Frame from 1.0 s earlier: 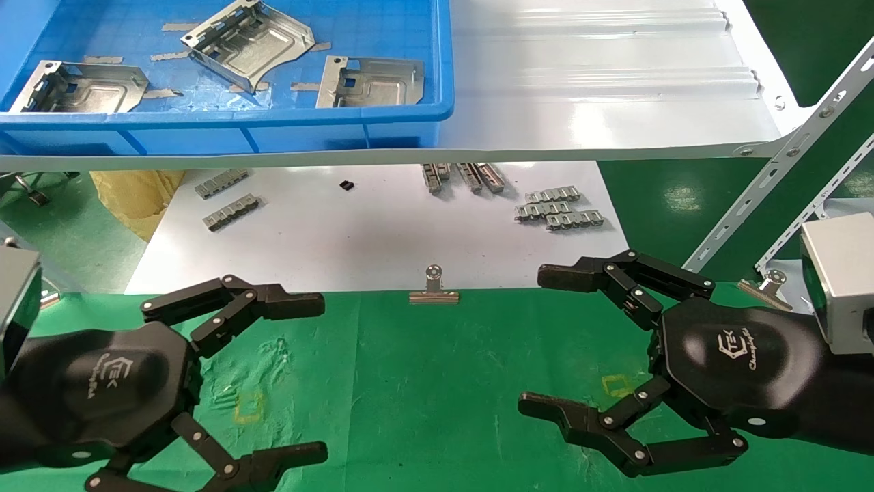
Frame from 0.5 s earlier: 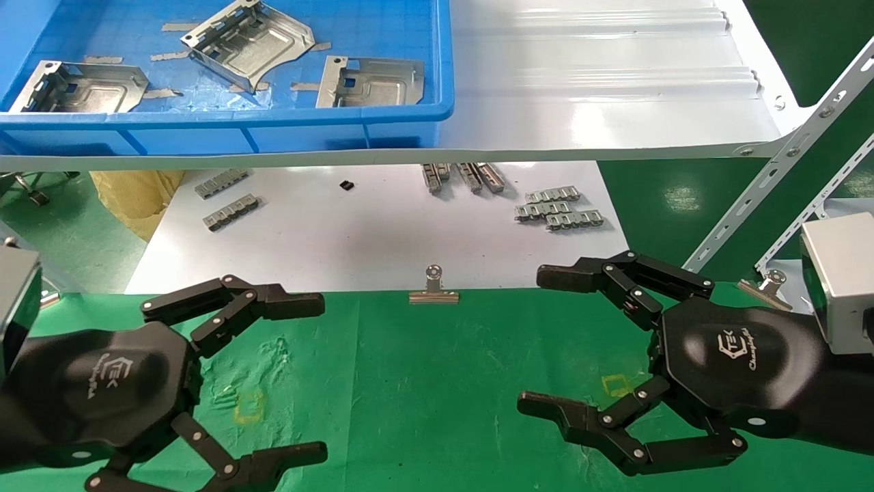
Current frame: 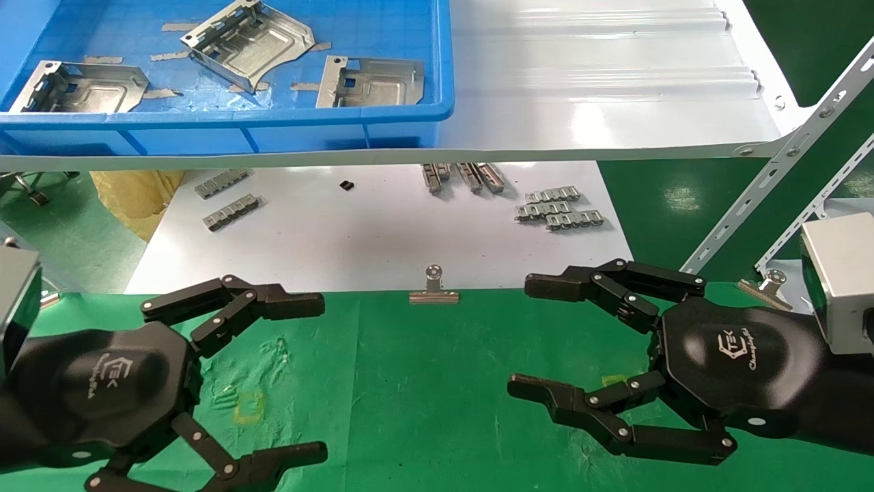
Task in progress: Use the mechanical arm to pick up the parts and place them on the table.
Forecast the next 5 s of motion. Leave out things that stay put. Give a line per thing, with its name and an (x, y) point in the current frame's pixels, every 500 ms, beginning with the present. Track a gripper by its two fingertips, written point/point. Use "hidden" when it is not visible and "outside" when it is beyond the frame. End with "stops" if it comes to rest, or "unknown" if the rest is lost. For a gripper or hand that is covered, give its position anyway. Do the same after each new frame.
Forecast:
silver metal bracket: (249, 44) (249, 44) (249, 44) (249, 44) (249, 44) (250, 44) (251, 44) (258, 45) (281, 11) (321, 168) (311, 298)
robot's left gripper: (328, 425)/(323, 306) (328, 425)/(323, 306) (329, 392)/(320, 280) (336, 123)/(301, 58) (272, 12)/outside (240, 14)/outside (243, 18)/outside (242, 10)/outside outside (328, 66)/(324, 54) (308, 310)/(310, 300)
robot's right gripper: (567, 375)/(572, 293) (556, 351)/(560, 309) (554, 335)/(555, 323) (554, 331)/(554, 326) (554, 331)/(554, 326) (554, 332)/(555, 326) (554, 342)/(557, 316) (562, 366)/(567, 298) (572, 383)/(577, 289) stops

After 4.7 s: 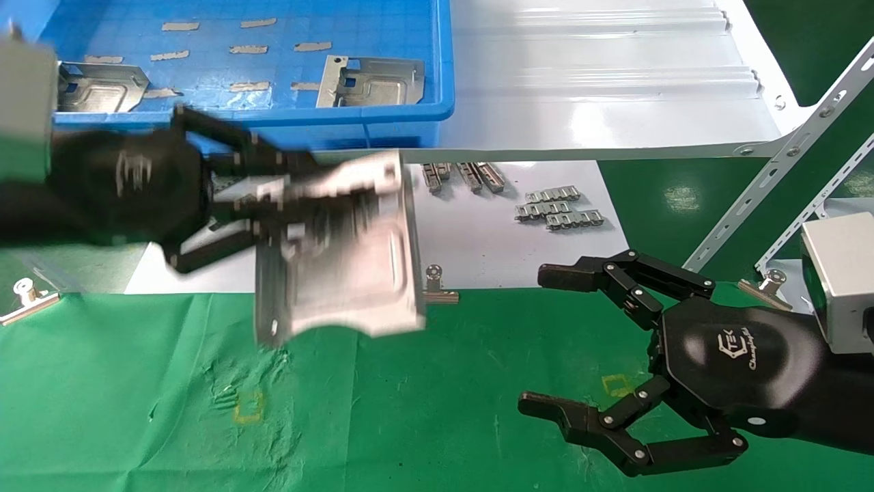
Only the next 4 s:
silver metal bracket: (339, 250) (292, 330) (246, 410) stops
robot's left gripper: (337, 185)/(336, 172) (285, 345)/(287, 335) (262, 370)/(263, 361) (265, 351)/(265, 333) (263, 333)/(257, 292) (277, 335)/(266, 274) (296, 332)/(281, 262) (311, 346)/(297, 264) (325, 400)/(317, 292)

